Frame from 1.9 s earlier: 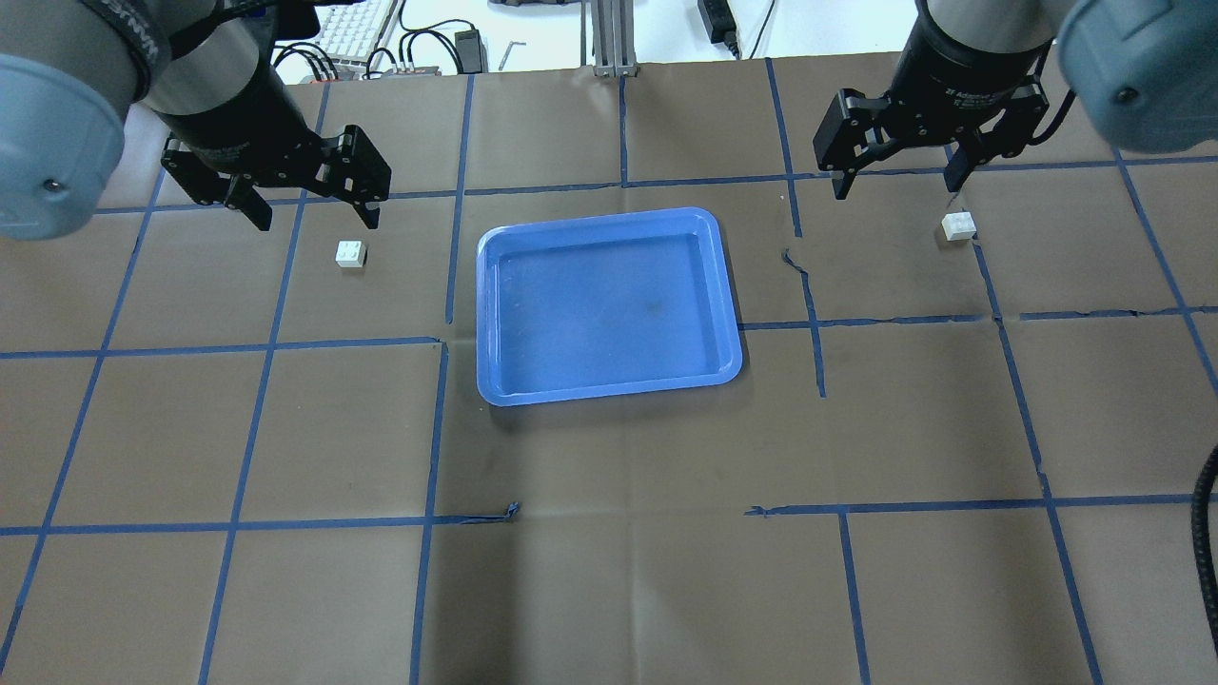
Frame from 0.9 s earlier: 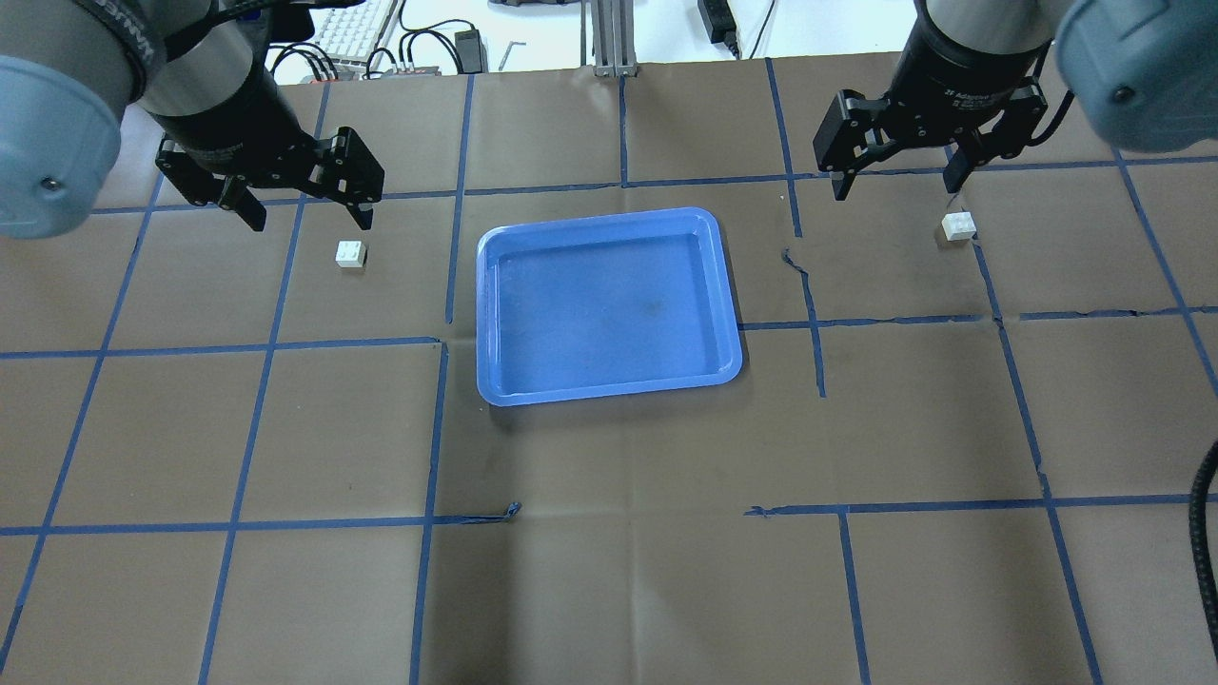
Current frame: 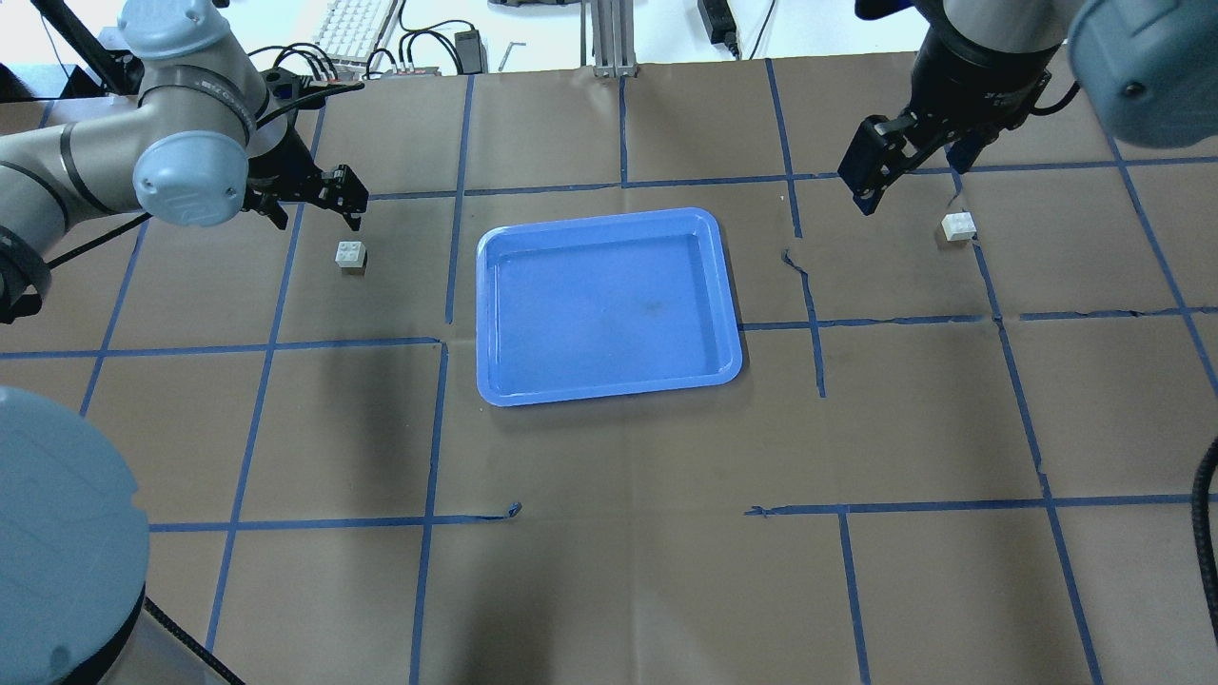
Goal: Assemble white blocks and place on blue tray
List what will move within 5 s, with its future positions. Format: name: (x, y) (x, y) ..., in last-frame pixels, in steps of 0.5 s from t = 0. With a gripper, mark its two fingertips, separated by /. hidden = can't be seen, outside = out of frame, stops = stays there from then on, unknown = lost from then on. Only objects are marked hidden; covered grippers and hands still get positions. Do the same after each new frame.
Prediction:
white studded block: (350, 255) (350, 255) (350, 255) (350, 255) (352, 222) hidden hidden hidden hidden hidden (598, 316)
white studded block: (959, 226) (959, 226) (959, 226) (959, 226) (959, 226) (959, 226) (959, 226) (959, 225) (960, 211) (962, 197) (963, 183)
robot's left gripper: (283, 219)/(351, 219) (315, 234)/(375, 236) (330, 247)/(375, 250) (337, 247)/(369, 250) (344, 216)/(365, 225) (484, 226)/(495, 245) (568, 281)/(573, 304) (587, 301)/(591, 323) (593, 303)/(597, 328) (596, 278)/(605, 337) (511, 239)/(529, 306)
robot's right gripper: (863, 204)/(950, 169) (932, 209)/(969, 141) (1031, 199)/(1011, 127) (1053, 213)/(1034, 149) (1020, 234)/(1008, 176) (992, 245)/(980, 189) (968, 255)/(954, 201) (959, 250)/(948, 207) (955, 240)/(949, 215) (962, 224)/(957, 201) (948, 198)/(942, 174)

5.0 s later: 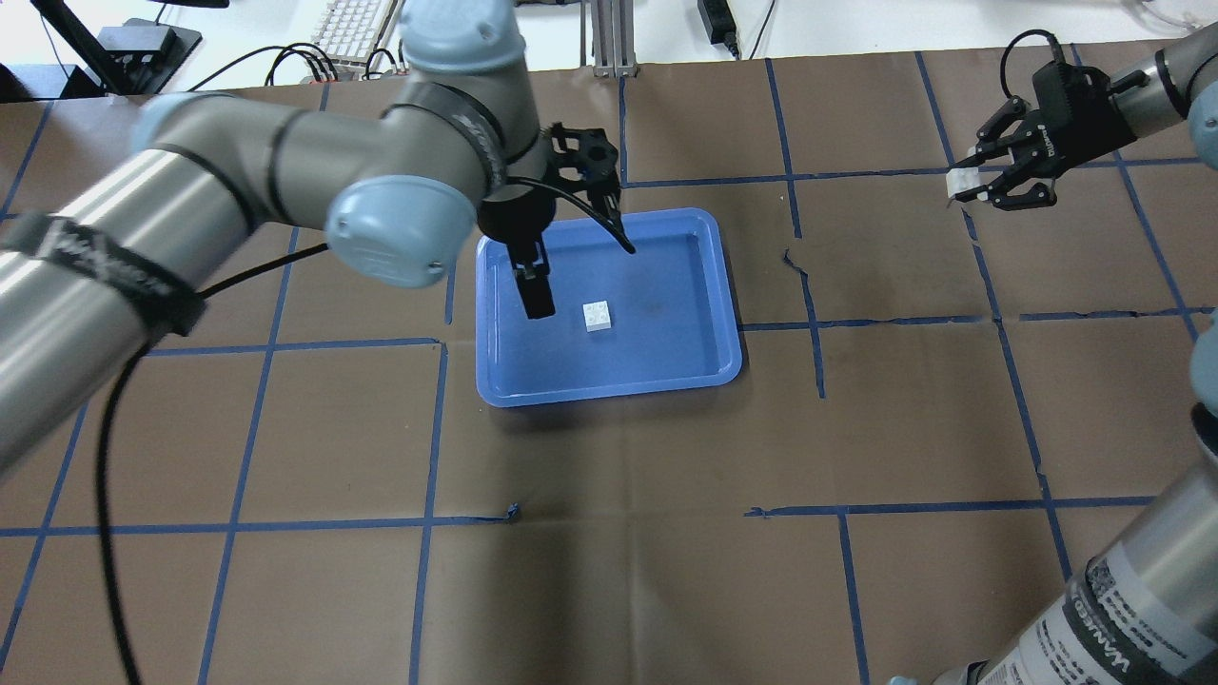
white studded block: (963, 183) (844, 208) (705, 220) (640, 267) (632, 297) (624, 305) (616, 311) stops
robot's left gripper: (507, 238)/(526, 306) (365, 230)/(430, 279) (273, 211)/(367, 219) (258, 202)/(356, 200) (255, 198)/(353, 194) stops
robot's right gripper: (946, 199)/(940, 174) (838, 226)/(831, 201) (699, 235)/(697, 210) (628, 277)/(630, 254) (627, 311)/(629, 289) (617, 320)/(619, 297) (611, 324)/(613, 301) (608, 331)/(610, 308) stops

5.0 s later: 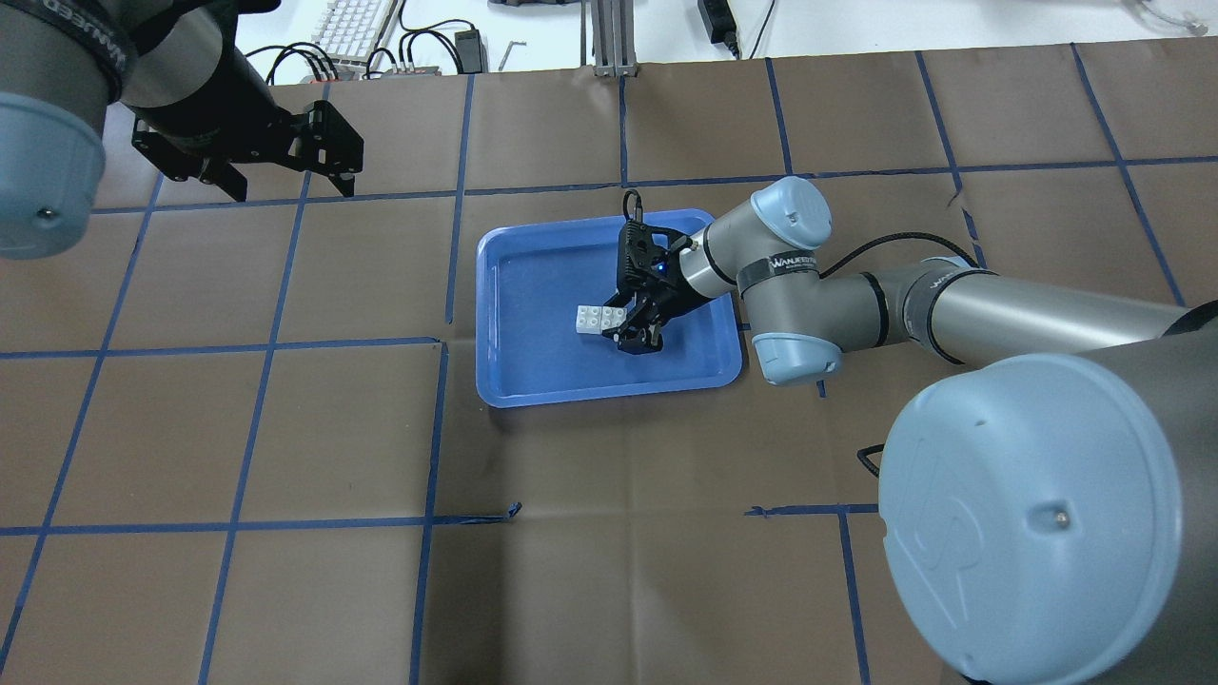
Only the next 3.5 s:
robot's right gripper: (607, 336)/(609, 311) (607, 338)/(609, 308) (618, 328)/(622, 275) (657, 295)/(682, 240) (699, 289)/(752, 248) (771, 273)/(850, 248) (831, 222)/(927, 206) (843, 204)/(943, 189)

